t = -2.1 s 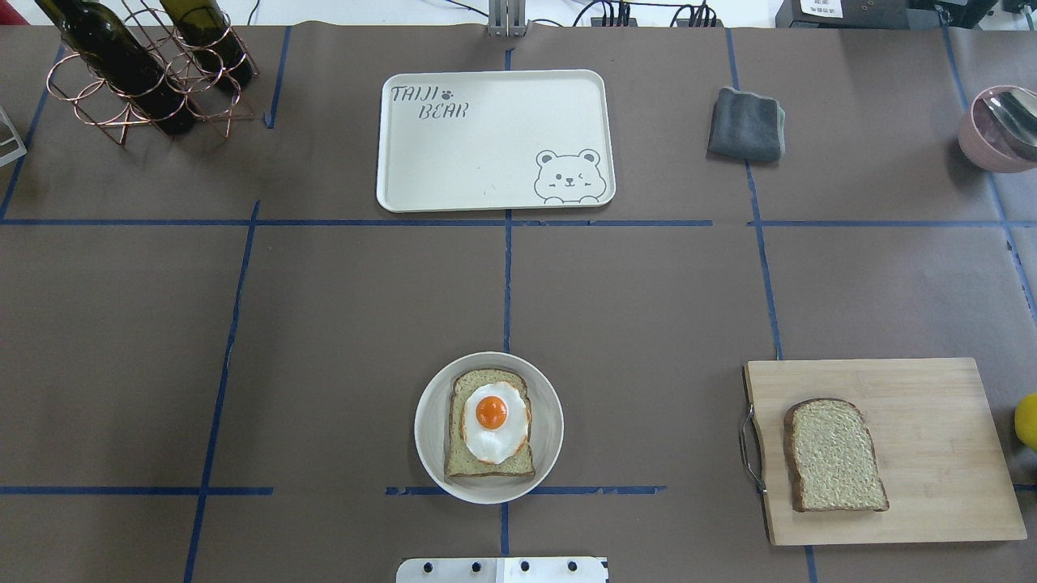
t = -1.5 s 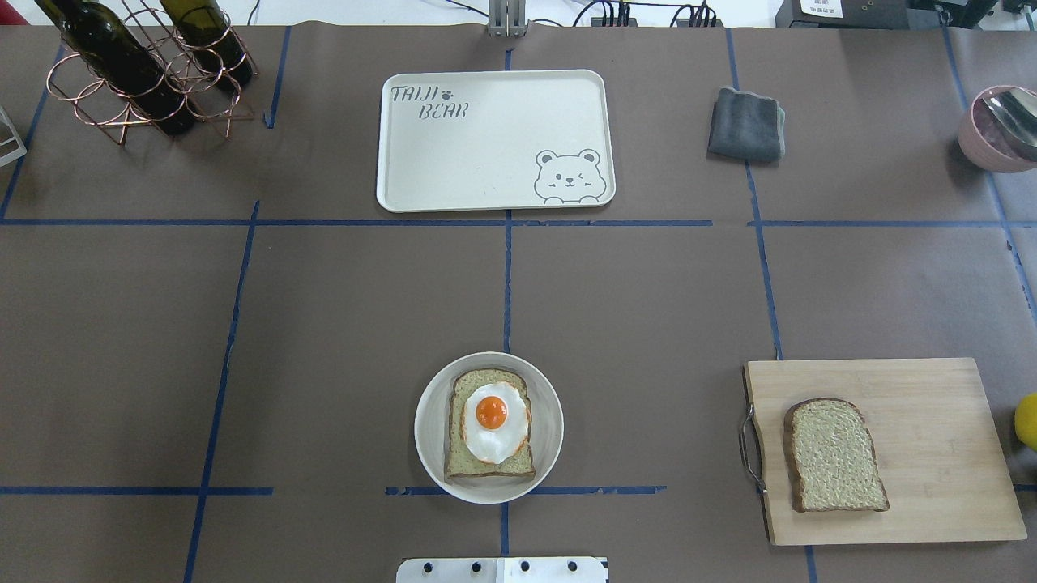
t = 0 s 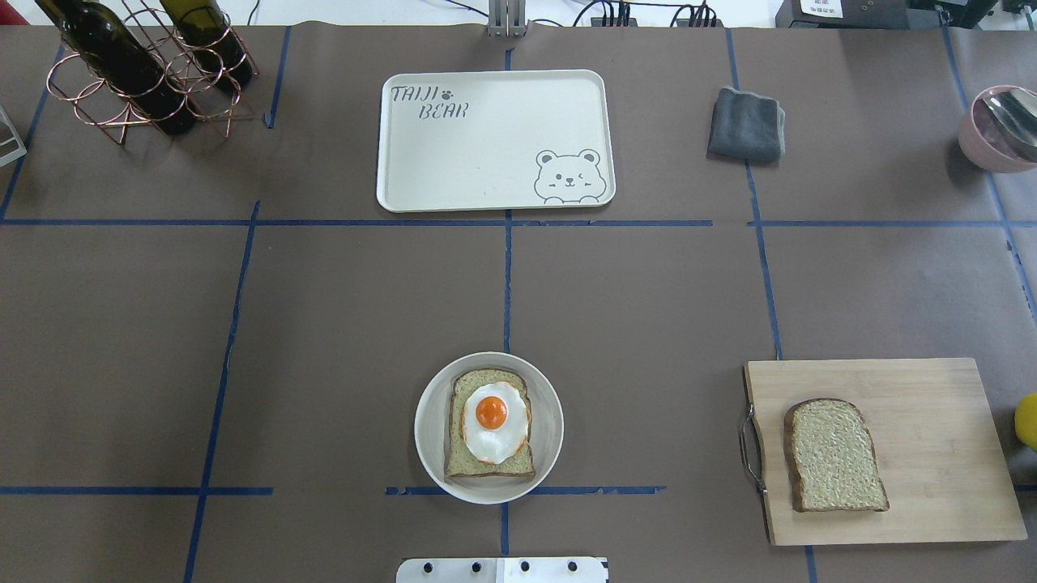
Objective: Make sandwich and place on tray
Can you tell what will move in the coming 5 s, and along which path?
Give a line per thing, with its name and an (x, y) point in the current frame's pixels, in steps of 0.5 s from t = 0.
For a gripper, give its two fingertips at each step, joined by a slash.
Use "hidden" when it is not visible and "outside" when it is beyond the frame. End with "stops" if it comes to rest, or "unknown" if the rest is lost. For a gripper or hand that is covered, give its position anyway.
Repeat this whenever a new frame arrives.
plain bread slice: (834, 455) (834, 455) (834, 455) (834, 455) (834, 455) (834, 455) (833, 456) (829, 459) (824, 464) (809, 447) (745, 418)
robot's right gripper: outside (945, 276)/(992, 273) (864, 341)/(915, 338) (858, 415)/(908, 410) (854, 444)/(893, 441) (852, 451)/(880, 448) (856, 452)/(868, 451) (861, 453)/(863, 453) (860, 457)/(861, 456) (854, 435)/(855, 435) (796, 407)/(797, 407)

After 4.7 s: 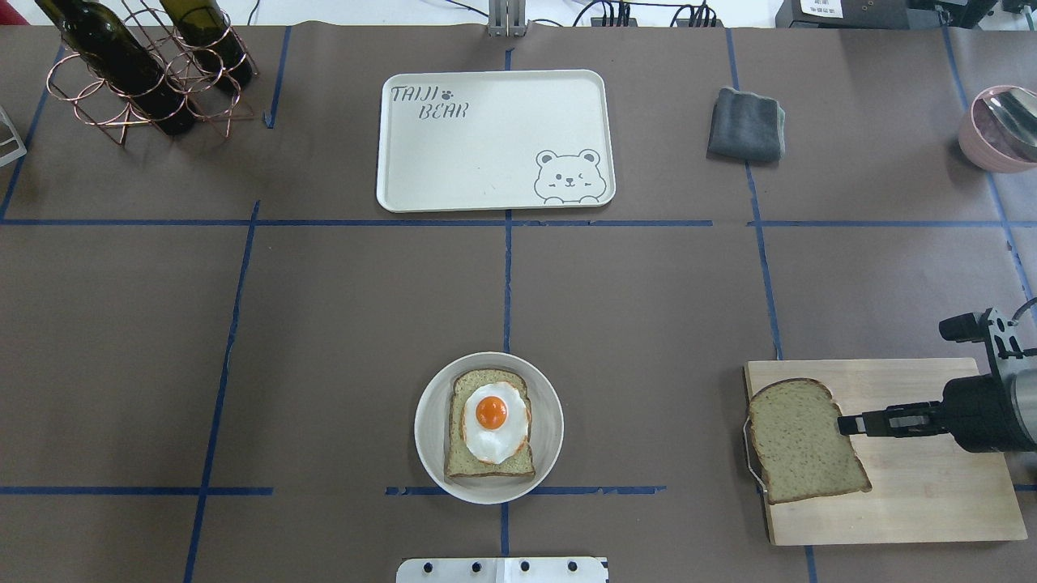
plain bread slice: (804, 442) (716, 406) (618, 382) (524, 403) (484, 426) (488, 425) stops
robot's right gripper: (839, 426)/(840, 426) (765, 394)/(766, 394) (650, 365)/(651, 365) (535, 398)/(536, 398) (511, 417)/(513, 417) (519, 413)/(520, 413) (517, 409)/(530, 410) (521, 387)/(576, 390) (614, 320)/(674, 313) (788, 280)/(842, 261) (982, 298)/(1034, 274)

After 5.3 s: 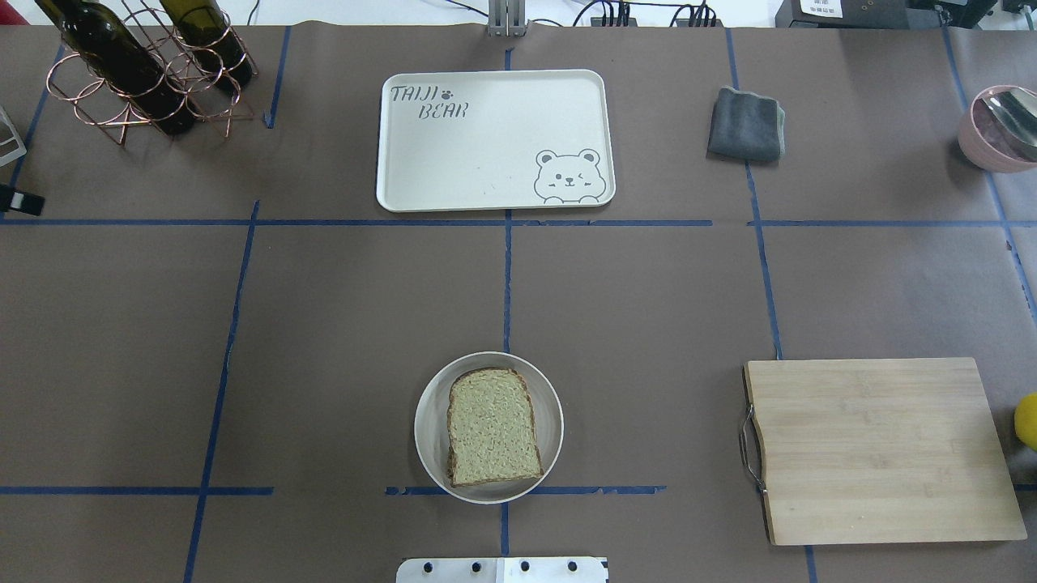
plain bread slice: (493, 428) (493, 428) (493, 428) (493, 428) (493, 428) (493, 428) (493, 428) (495, 430) (497, 432) (495, 404) (487, 319)
round white plate: (489, 428) (489, 428) (489, 428) (489, 428) (489, 428) (489, 428) (489, 428) (491, 429) (494, 430) (491, 403) (482, 321)
bread slice with egg topping: (489, 424) (489, 424) (489, 424) (489, 424) (489, 424) (489, 424) (489, 424) (491, 426) (494, 427) (492, 400) (483, 320)
robot's left gripper: outside/(44, 207) (136, 238)/(186, 246) (264, 289)/(318, 285) (355, 358)/(410, 348) (381, 398)/(431, 391) (401, 407)/(429, 404) (412, 430)/(436, 427) (419, 432)/(430, 431) (425, 432)/(428, 432) (420, 411)/(423, 411) (408, 330)/(411, 330)

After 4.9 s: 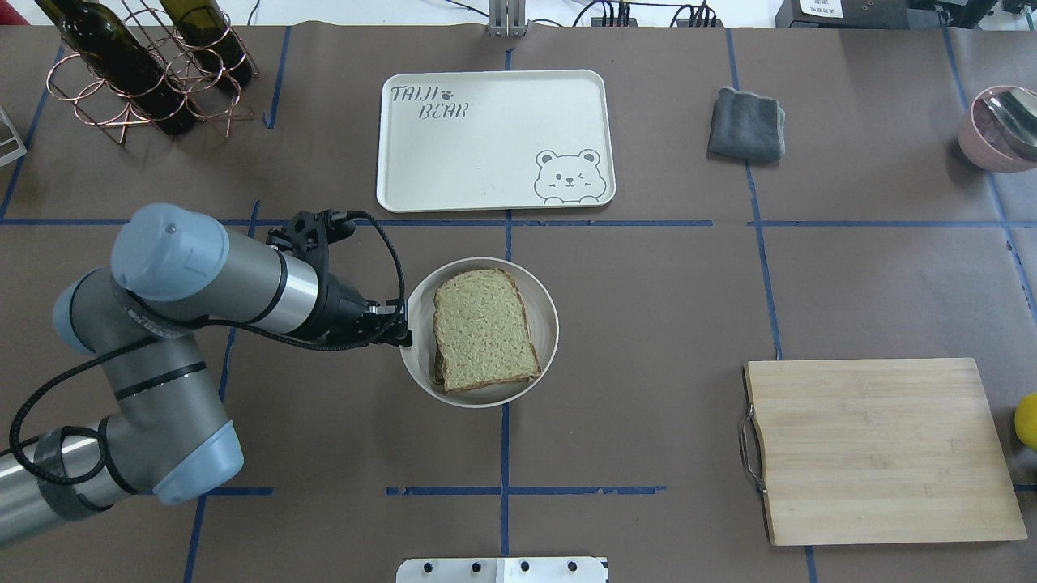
plain bread slice: (484, 330) (504, 243) (531, 167) (520, 123) (499, 117) (495, 122) stops
round white plate: (480, 332) (496, 245) (517, 168) (506, 124) (486, 116) (481, 121) (481, 129) stops
bread slice with egg topping: (481, 330) (496, 245) (519, 167) (508, 123) (488, 116) (484, 121) (486, 129) stops
robot's left gripper: (409, 342)/(411, 341) (424, 254)/(426, 253) (453, 175)/(456, 174) (442, 127)/(445, 127) (423, 125)/(425, 125) (423, 125)/(426, 124) (416, 124)/(438, 119) (407, 110)/(458, 97) (377, 97)/(434, 87) (254, 91)/(315, 96) (91, 79)/(154, 101)

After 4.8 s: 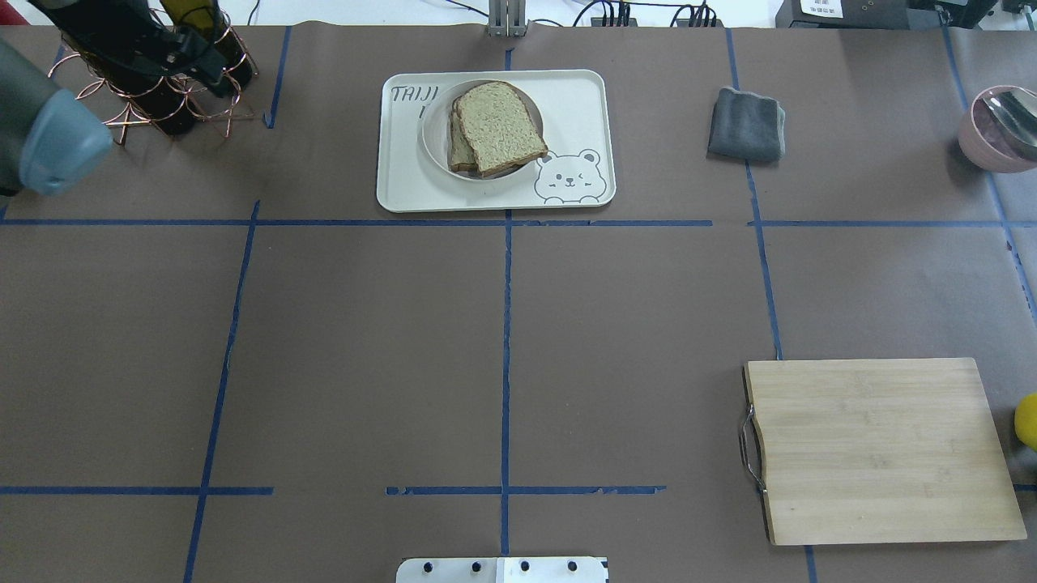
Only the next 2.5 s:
robot's left gripper: (153, 77)/(216, 94) outside/(54, 118) outside outside outside outside

